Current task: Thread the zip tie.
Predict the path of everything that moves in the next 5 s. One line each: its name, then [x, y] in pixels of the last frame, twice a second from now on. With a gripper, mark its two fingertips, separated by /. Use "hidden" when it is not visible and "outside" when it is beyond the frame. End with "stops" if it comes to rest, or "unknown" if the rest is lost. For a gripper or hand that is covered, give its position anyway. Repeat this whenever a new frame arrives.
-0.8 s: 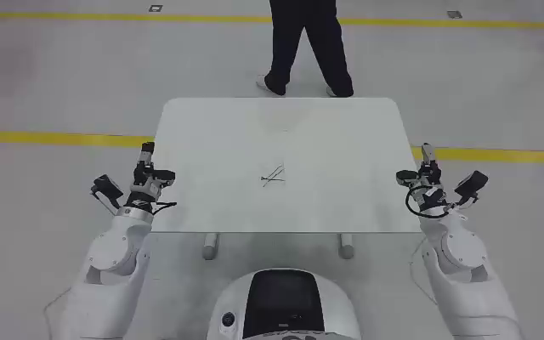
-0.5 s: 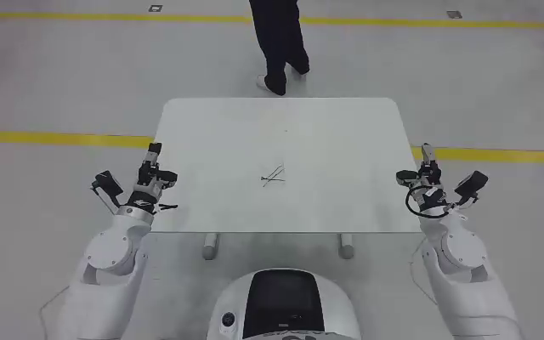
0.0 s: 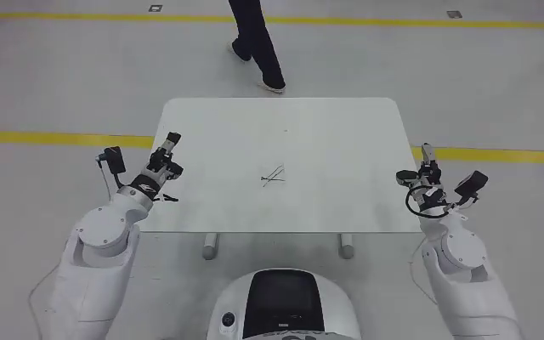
robot's left gripper: [173, 166]/[174, 134] [171, 152]/[176, 120] [180, 139]/[188, 104] [223, 147]/[235, 115] [233, 157]/[251, 127] [242, 164]/[274, 141] [244, 166]/[278, 147] [246, 170]/[280, 150] [247, 175]/[283, 157] [239, 184]/[276, 168] [230, 183]/[269, 171]

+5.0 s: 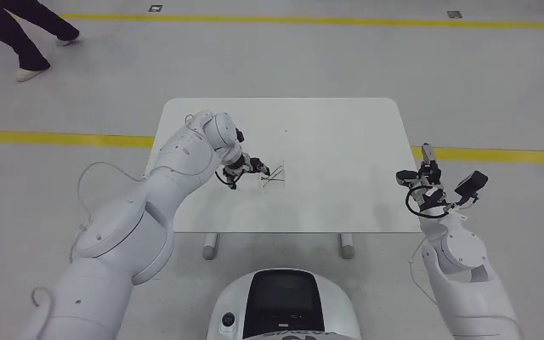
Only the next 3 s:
robot's left gripper: [230, 183]/[269, 171] [229, 181]/[269, 171] [237, 178]/[264, 173] [246, 177]/[265, 174] [248, 179]/[264, 177] stops

